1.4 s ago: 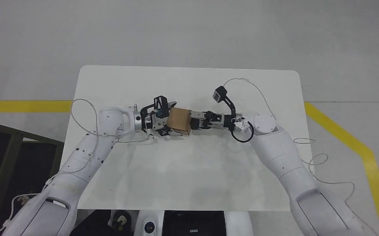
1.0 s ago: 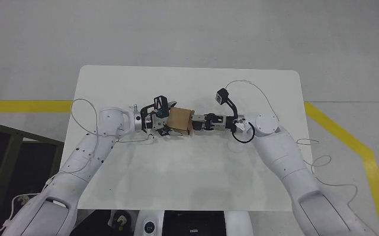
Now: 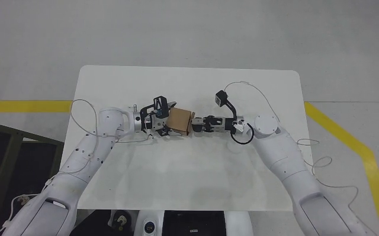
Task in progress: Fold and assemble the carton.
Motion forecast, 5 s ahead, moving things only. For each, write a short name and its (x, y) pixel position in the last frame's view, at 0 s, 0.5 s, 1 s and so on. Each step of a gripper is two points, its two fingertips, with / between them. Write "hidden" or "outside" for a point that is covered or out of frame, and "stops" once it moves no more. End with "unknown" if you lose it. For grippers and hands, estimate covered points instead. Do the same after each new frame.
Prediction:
robot's right gripper: (191, 121)/(192, 124) (192, 123)/(193, 124) (192, 124)/(192, 125) (189, 123)/(189, 124) (186, 120)/(188, 122) (190, 120)/(191, 123) (195, 125)/(195, 125) (190, 133)/(190, 133) (186, 132)/(186, 132) (184, 130)/(184, 130) (185, 129)/(185, 129)

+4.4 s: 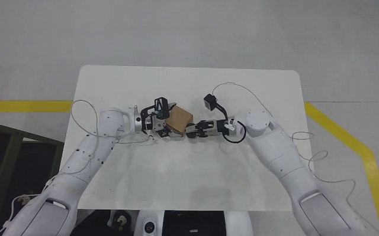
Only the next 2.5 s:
robot's left gripper: (176, 104)/(181, 137) (174, 103)/(180, 136) (160, 93)/(169, 125) (140, 80)/(153, 106) (117, 67)/(134, 84) (104, 55)/(123, 71)
robot's right gripper: (184, 130)/(184, 131) (184, 129)/(184, 129) (193, 124)/(194, 126) (211, 113)/(216, 111) (247, 97)/(255, 84) (258, 79)/(273, 69)

